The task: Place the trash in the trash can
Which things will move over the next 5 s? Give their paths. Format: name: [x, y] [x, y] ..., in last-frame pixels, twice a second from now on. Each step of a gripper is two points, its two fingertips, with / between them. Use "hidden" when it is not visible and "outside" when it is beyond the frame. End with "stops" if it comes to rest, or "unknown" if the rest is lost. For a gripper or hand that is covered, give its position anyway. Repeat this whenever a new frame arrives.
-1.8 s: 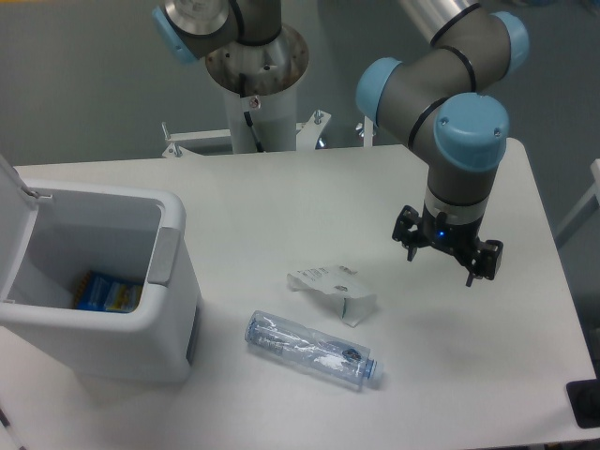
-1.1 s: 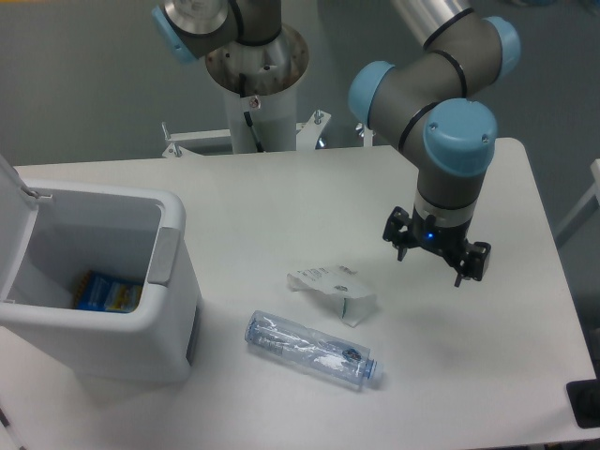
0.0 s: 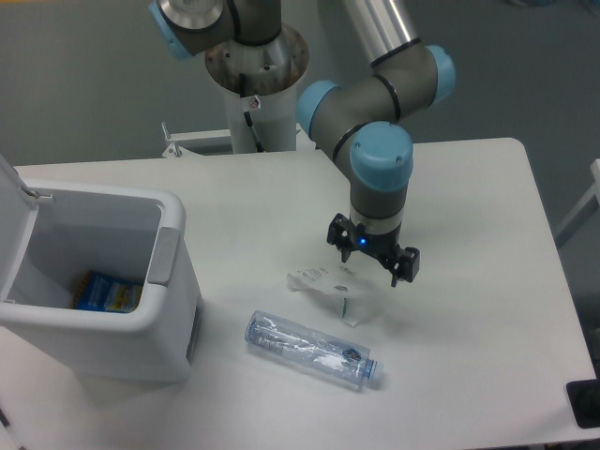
white paper wrapper: [334, 292] [334, 292] [332, 292] [335, 294] [344, 291] [356, 299] [342, 328] [318, 325] [280, 304] [206, 265] [141, 247]
gripper: [393, 279]/[348, 257] [384, 294]/[340, 269] [365, 306]/[324, 279] [341, 283]/[340, 283] [351, 270]/[351, 270] [362, 266]/[362, 266] [348, 309]/[348, 309] [324, 303]/[324, 303] [289, 285]/[289, 285] [215, 245]/[215, 245] [138, 211]/[138, 211]

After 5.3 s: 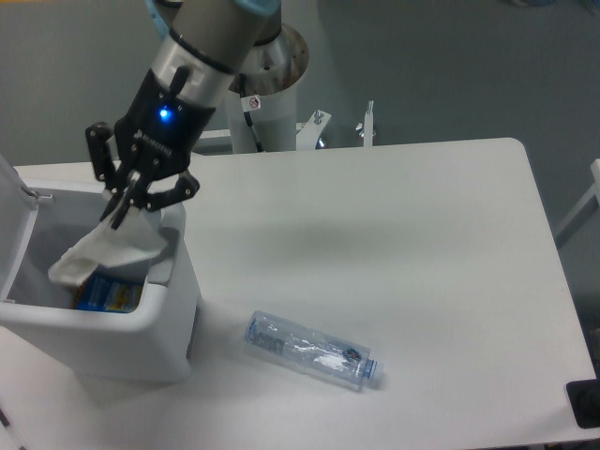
white paper wrapper: [111, 247] [124, 277] [107, 289] stops
gripper: [114, 219]/[112, 218] [135, 259]/[74, 221] [147, 264]/[81, 225] [263, 285]/[192, 255] [374, 304]/[314, 298] [403, 302]/[359, 320] [410, 301]/[371, 328] [409, 294]/[374, 325] [394, 322]/[364, 360] [374, 335]/[349, 379] [361, 341]/[338, 382]

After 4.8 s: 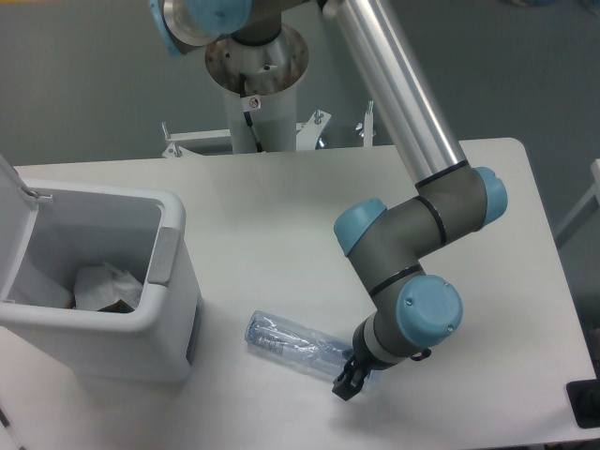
clear plastic bottle: [312, 350] [315, 343] [323, 337] [343, 333] [362, 329] [345, 322] [240, 300] [173, 285] [135, 275] [97, 265] [119, 268]
gripper: [367, 339]/[343, 382] [355, 347]/[339, 375] [360, 349]/[351, 364] [398, 335]/[389, 350] [413, 338]/[403, 353] [400, 326]/[385, 337] [304, 303]/[279, 305] [154, 284]/[125, 279] [110, 275]/[84, 268] [109, 288]/[77, 277] [136, 291]/[70, 268]

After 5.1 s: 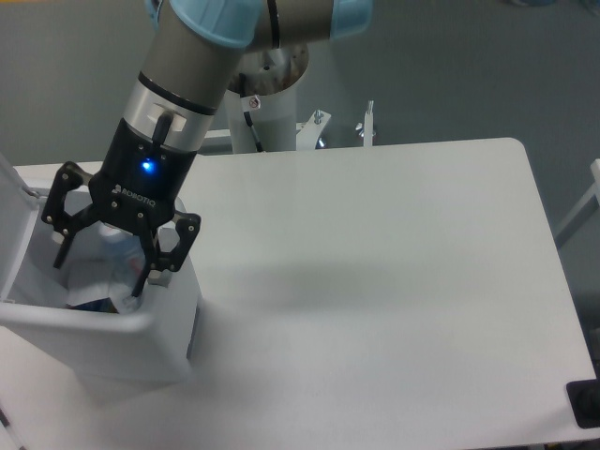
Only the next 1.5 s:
gripper: [140, 291]/[67, 265] [172, 295]/[87, 265] [352, 291]/[269, 274] [447, 295]/[375, 283]

